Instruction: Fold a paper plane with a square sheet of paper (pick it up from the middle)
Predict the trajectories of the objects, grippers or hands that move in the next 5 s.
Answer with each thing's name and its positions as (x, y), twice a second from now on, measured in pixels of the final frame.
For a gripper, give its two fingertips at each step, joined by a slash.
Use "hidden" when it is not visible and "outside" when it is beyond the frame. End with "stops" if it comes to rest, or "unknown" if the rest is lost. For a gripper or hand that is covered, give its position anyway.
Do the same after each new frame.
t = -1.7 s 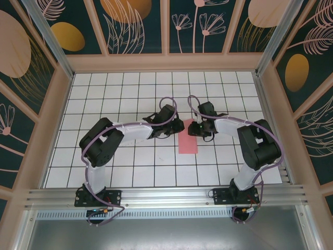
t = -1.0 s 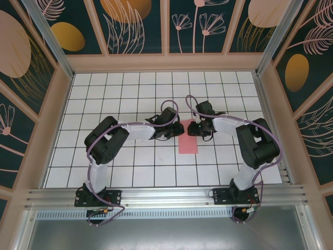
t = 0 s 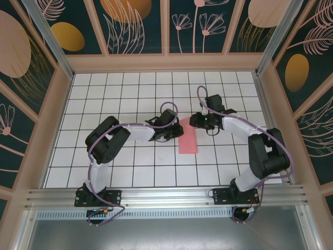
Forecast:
robot's right gripper: (191, 123)/(198, 124) (189, 128)/(191, 129) (192, 132)/(193, 133) (192, 134)/(193, 134) (192, 137)/(194, 138) (193, 144)/(195, 145) (194, 150)/(196, 151) (194, 153)/(196, 154) (191, 122)/(193, 123) (192, 127)/(194, 128) (191, 117)/(192, 118)

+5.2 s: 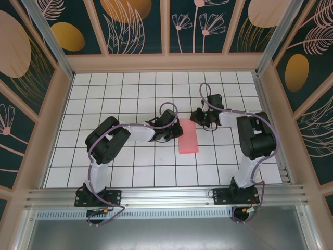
pink paper sheet: (188, 136) (187, 137) (187, 137) (185, 137) (176, 140) (166, 143) stops
robot's left gripper: (179, 133)/(180, 133) (179, 133)/(180, 133) (179, 133)/(180, 133) (177, 133)/(179, 133) (157, 131)/(167, 128) (139, 131)/(154, 124) (158, 123)/(164, 120) (167, 124)/(170, 122) (167, 127)/(169, 126) stops
robot's right gripper: (191, 118)/(192, 119) (192, 118)/(193, 118) (191, 124)/(193, 124) (189, 125)/(191, 126) (175, 132)/(177, 132) (164, 127)/(166, 128) (171, 134)/(173, 135) (171, 139)/(172, 139) (171, 138)/(172, 138) stops

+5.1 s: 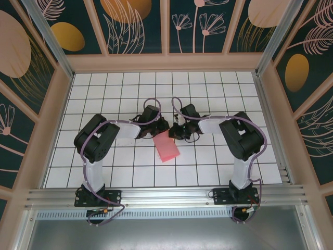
robot's right gripper: (169, 137)/(170, 137) (174, 144)/(175, 144) (172, 141)/(174, 141) (170, 141)/(171, 141) (175, 150)/(176, 150) (177, 151)/(179, 151) (173, 145)/(174, 145) stops

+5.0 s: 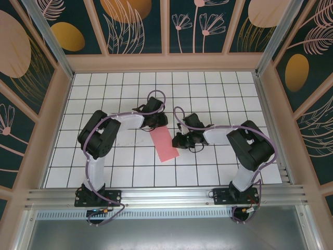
pink paper sheet: (164, 143) (164, 143) (163, 144) (158, 144) (155, 144) (155, 144) (155, 144) (156, 144) (160, 143) (163, 142) (163, 142)
robot's left gripper: (163, 122)/(165, 122) (157, 118)/(161, 117) (136, 127)/(148, 122) (128, 140)/(141, 132) (130, 142)/(143, 134) (137, 145)/(149, 137) (138, 146)/(149, 137) (139, 146)/(150, 138) (146, 151)/(157, 143) (152, 156)/(163, 149) (154, 156)/(165, 150)
robot's right gripper: (173, 147)/(174, 147) (173, 146)/(174, 146) (172, 154)/(175, 154) (158, 155)/(162, 155) (159, 129)/(164, 130) (157, 130)/(160, 130) (157, 129)/(160, 129) (153, 129)/(156, 129) (165, 127)/(168, 128) stops

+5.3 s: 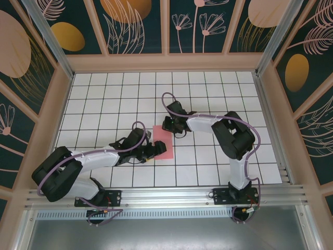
robot's left gripper: (154, 156)/(166, 150) (152, 159)/(164, 153) (155, 156)/(166, 151) (159, 153)/(169, 148) (164, 147)/(173, 142) (168, 144)/(176, 139) (165, 151)/(172, 147) (168, 151)/(173, 147) (169, 146)/(174, 143) (167, 144)/(171, 142) (166, 145)/(169, 143)
robot's right gripper: (166, 127)/(169, 128) (166, 127)/(169, 128) (166, 127)/(169, 128) (165, 127)/(169, 128) (165, 127)/(169, 128) (166, 127)/(169, 128) (166, 127)/(169, 128) (166, 127)/(169, 128) (166, 127)/(169, 128) (166, 129)/(169, 130) (174, 133)/(178, 134)

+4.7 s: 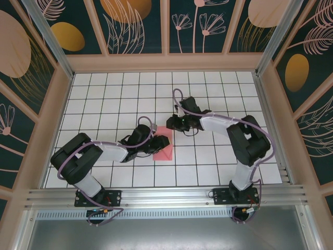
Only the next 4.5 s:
robot's right gripper: (167, 126)/(170, 127) (175, 142)/(180, 143) (171, 146)/(174, 146) (170, 146)/(172, 146) (171, 145)/(171, 145) stops

